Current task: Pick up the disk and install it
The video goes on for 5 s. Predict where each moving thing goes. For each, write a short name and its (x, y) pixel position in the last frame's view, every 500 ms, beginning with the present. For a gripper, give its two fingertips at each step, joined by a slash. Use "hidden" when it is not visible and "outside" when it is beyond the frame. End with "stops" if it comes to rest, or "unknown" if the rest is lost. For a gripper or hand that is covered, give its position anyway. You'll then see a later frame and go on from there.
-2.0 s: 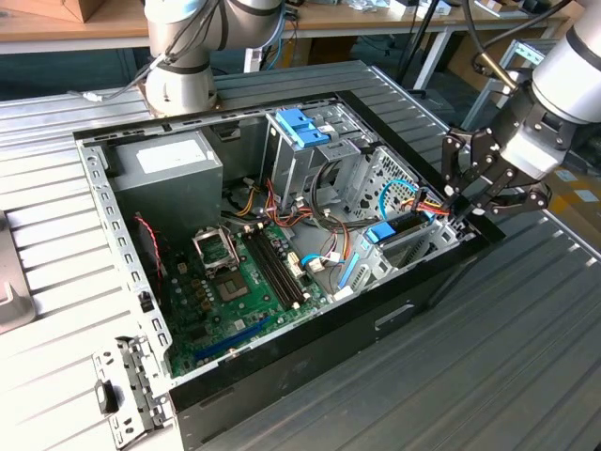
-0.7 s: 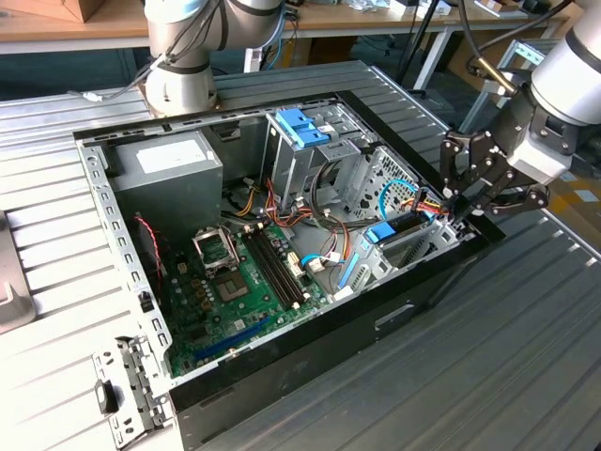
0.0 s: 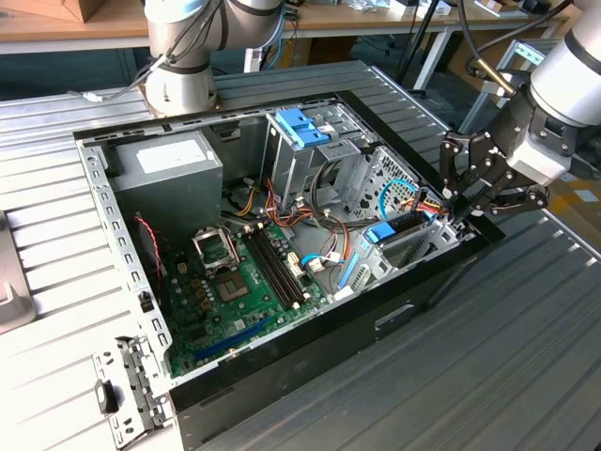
gripper: (445, 203)/(459, 212) (448, 205)/(456, 210) (449, 206)/(455, 209) (449, 206)/(455, 209) (452, 202)/(458, 206) (451, 203)/(456, 206) (448, 204)/(453, 207) (445, 206)/(450, 209) stops

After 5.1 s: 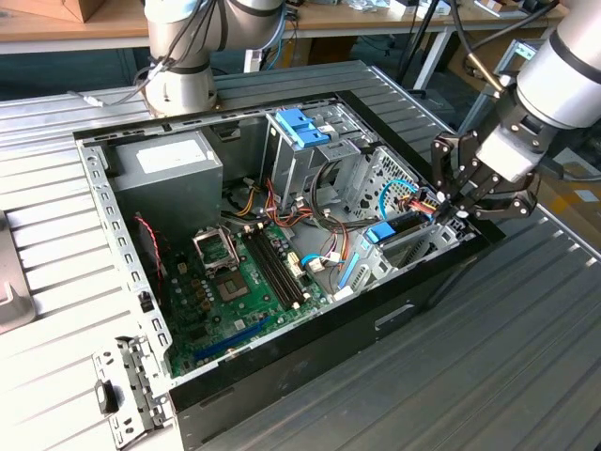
multicolored SATA power cable: (419, 206) (417, 206) (415, 207) (414, 207) (411, 206) (408, 205) (406, 205) (405, 204) stops
gripper: (442, 209)/(446, 213) (439, 211)/(443, 215) (435, 213)/(440, 216) (434, 214)/(438, 218) (431, 214)/(435, 217) (427, 212)/(431, 215) (425, 211)/(429, 214) (423, 210)/(427, 214) (422, 209)/(425, 213) stops

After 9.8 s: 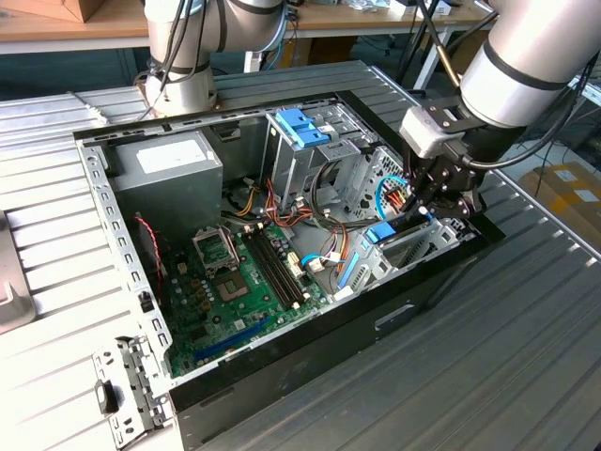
gripper: (413, 208)/(416, 212) (414, 207)/(416, 212) (414, 207)/(417, 212) (412, 208)/(415, 212) (411, 209)/(413, 213) (408, 212)/(411, 217) (408, 213)/(410, 217) (408, 212)/(411, 216) (409, 212)/(411, 216) (416, 197)/(417, 198) (421, 199)/(421, 199)

